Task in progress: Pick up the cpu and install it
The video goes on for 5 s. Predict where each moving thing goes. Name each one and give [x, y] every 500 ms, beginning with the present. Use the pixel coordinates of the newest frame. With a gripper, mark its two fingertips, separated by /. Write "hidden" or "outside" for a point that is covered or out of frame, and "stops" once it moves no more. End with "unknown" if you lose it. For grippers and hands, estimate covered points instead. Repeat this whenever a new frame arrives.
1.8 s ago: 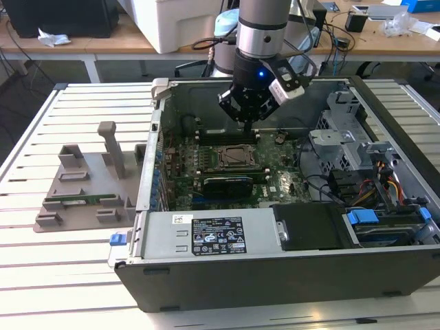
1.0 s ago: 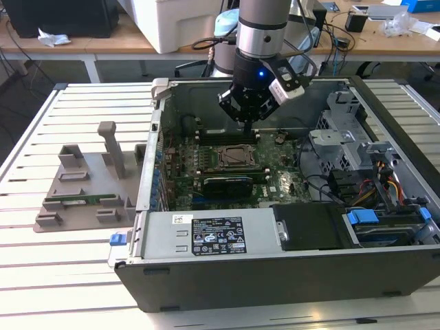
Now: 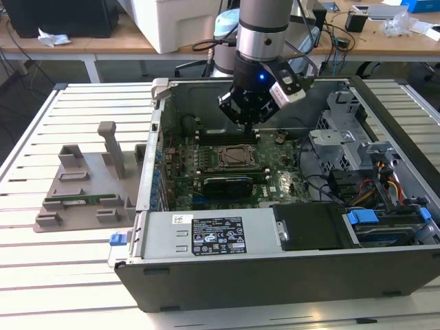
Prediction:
gripper: [245, 138]/[245, 138] [246, 142]/[246, 142] [246, 144]/[246, 144] [246, 145]/[246, 145] [246, 146]/[246, 146] [245, 144]/[245, 144] [244, 142]/[244, 142] [244, 146]/[244, 146] [244, 149]/[243, 149] [243, 151]/[243, 151] [242, 155]/[242, 155]

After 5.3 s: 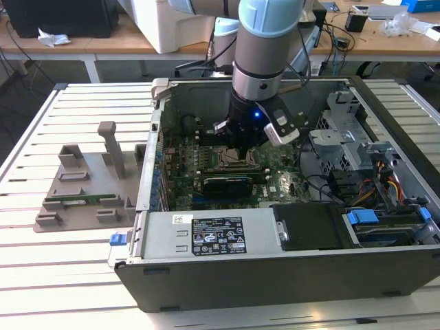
gripper: [240, 157]/[240, 157] [236, 159]/[236, 159] [239, 159]/[239, 159] [240, 160]/[239, 160] [239, 162]/[238, 162] [234, 163]/[234, 163] [230, 167]/[230, 167] [225, 168]/[225, 168] [219, 167]/[219, 168] [215, 167]/[214, 168] [214, 168]/[214, 168]

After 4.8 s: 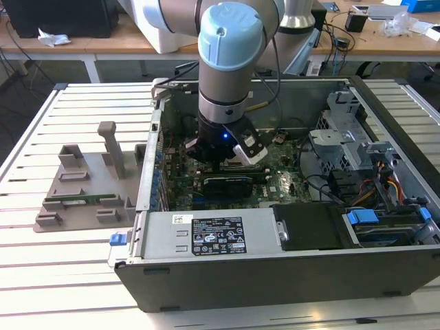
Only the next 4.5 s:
gripper: [214, 168]/[214, 168] [214, 168]/[214, 168] [214, 167]/[214, 167] [214, 167]/[214, 167] [214, 164]/[214, 164] [216, 156]/[216, 156] [221, 154]/[221, 154] [228, 154]/[228, 154] [235, 155]/[235, 156] [238, 154]/[237, 154]

